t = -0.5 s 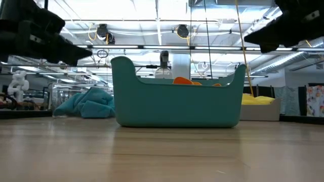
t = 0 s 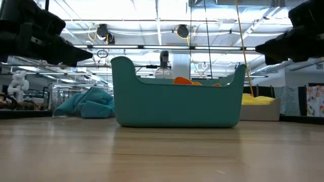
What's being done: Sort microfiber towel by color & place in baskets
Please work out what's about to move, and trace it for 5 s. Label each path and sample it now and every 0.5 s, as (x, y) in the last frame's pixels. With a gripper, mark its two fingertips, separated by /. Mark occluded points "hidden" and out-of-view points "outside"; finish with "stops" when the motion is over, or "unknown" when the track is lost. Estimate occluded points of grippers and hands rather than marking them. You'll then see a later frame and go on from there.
robot's left gripper: (90, 56)/(90, 56) (85, 54)/(85, 54) (83, 57)/(83, 57) (82, 56)/(82, 56) (81, 54)/(81, 54) (80, 55)/(80, 55) (80, 56)/(80, 56) (79, 58)/(79, 58) (82, 57)/(82, 57) (82, 56)/(82, 56) (83, 51)/(83, 51)
robot's right gripper: (255, 48)/(255, 48) (259, 52)/(259, 52) (267, 51)/(267, 51) (270, 35)/(270, 35) (268, 30)/(268, 30) (261, 41)/(261, 41) (255, 46)/(255, 46) (254, 47)/(254, 47) (254, 47)/(254, 47) (259, 45)/(259, 45) (259, 45)/(259, 45)

